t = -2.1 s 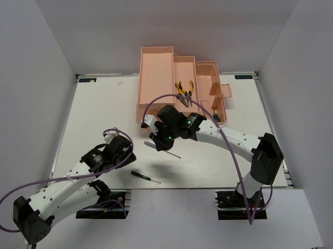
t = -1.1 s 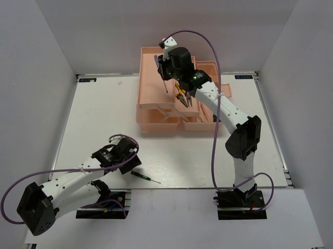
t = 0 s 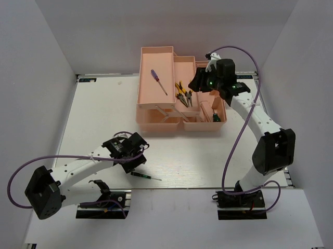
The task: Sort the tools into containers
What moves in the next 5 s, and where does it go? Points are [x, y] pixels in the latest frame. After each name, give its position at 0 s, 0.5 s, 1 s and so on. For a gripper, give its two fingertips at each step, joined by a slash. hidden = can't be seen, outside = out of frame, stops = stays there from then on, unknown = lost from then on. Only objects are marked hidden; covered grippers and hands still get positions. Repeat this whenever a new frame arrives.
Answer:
slim black and green screwdriver: [144, 176] [144, 176] [143, 178] [147, 173] [165, 150] hidden hidden [161, 73] [168, 70] stops
robot's left gripper: [134, 168]/[143, 163] [137, 174]/[146, 168] [137, 177]/[145, 172] [142, 175]/[144, 174] [166, 135]/[169, 135] [165, 73]/[168, 72] [153, 66]/[158, 65] [145, 63]/[158, 61] [108, 113]/[120, 106] [114, 146]/[124, 138] [122, 153]/[131, 145]
robot's right gripper: [189, 85]/[197, 84] [198, 90]/[205, 90] [207, 89]/[213, 90] [213, 90]/[220, 92] [213, 104]/[213, 104] [205, 118]/[208, 115] [190, 136]/[191, 127] [174, 136]/[174, 125] [165, 135]/[163, 126] [152, 133]/[151, 125] [151, 130]/[150, 121]

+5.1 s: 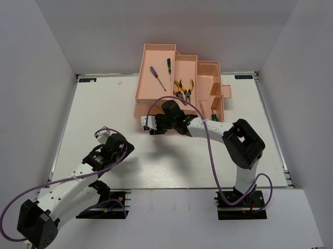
blue-handled screwdriver: [157, 76] [157, 76] [157, 75] [157, 74] [159, 72] [160, 71] [162, 73] [164, 74] [172, 78] [173, 79] [182, 78]
slim black and green screwdriver: [169, 67] [169, 67] [169, 66] [170, 65] [173, 64] [175, 63] [177, 65] [179, 66] [186, 67] [184, 68] [188, 67]
pink cantilever toolbox: [180, 89] [180, 89] [180, 88] [181, 87] [182, 87] [184, 87] [185, 88] stops
robot's left gripper: [123, 154]/[132, 146] [124, 154]/[133, 146] [127, 153]/[135, 146] [142, 148]/[142, 148] [137, 146]/[143, 142] [147, 134]/[147, 134] [145, 123]/[147, 121] [153, 124]/[155, 121] [152, 123]/[154, 120] [151, 121]/[153, 119] [150, 112]/[152, 110]
robot's right gripper: [151, 130]/[150, 122] [146, 127]/[145, 119] [149, 123]/[149, 119] [150, 119]/[150, 118] [153, 117]/[154, 116] [154, 116]/[154, 116] [157, 119]/[158, 119] [159, 122]/[159, 120] [159, 135]/[161, 121] [162, 133]/[162, 133] [168, 113]/[168, 113]

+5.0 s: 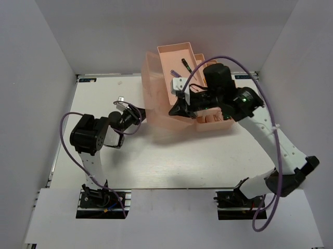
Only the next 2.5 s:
blue-handled screwdriver: [182, 78] [187, 78] [192, 78] [199, 81] [204, 87] [208, 90]
slim black and green screwdriver: [188, 67] [193, 67] [198, 67] [206, 70] [212, 74] [215, 76]
pink cantilever toolbox: [187, 89] [188, 88] [191, 87] [197, 85] [203, 88] [208, 90]
robot's left gripper: [150, 112]/[152, 110] [152, 100]/[153, 98] [155, 88]/[156, 86] [171, 76]/[172, 75] [177, 79]/[178, 78] [180, 73]/[181, 73]
robot's right gripper: [168, 113]/[168, 113] [220, 83]/[226, 80] [242, 104]/[244, 103] [229, 106]/[230, 106] [227, 106]/[228, 107] [233, 110]/[235, 110]

